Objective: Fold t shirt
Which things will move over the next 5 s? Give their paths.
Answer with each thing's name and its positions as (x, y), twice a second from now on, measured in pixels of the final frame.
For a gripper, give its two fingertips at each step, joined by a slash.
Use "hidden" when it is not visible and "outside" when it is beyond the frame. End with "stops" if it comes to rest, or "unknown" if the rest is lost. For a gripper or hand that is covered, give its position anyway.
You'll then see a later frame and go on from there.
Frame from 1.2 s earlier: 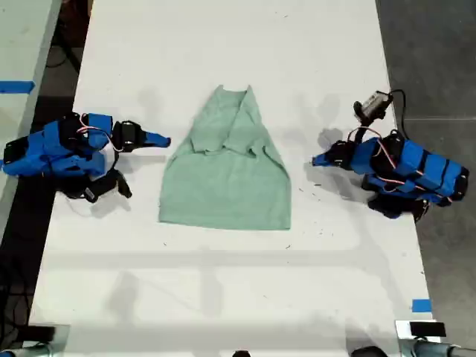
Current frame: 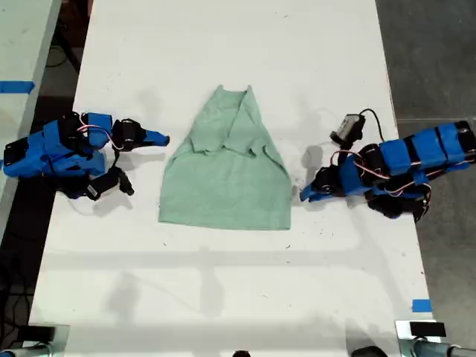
robot's right gripper: (306, 196)/(310, 197) (291, 211)/(301, 214) (288, 215)/(290, 216) (243, 194)/(245, 194) (225, 198)/(234, 198) (292, 155)/(294, 155) (321, 169)/(322, 169) stops

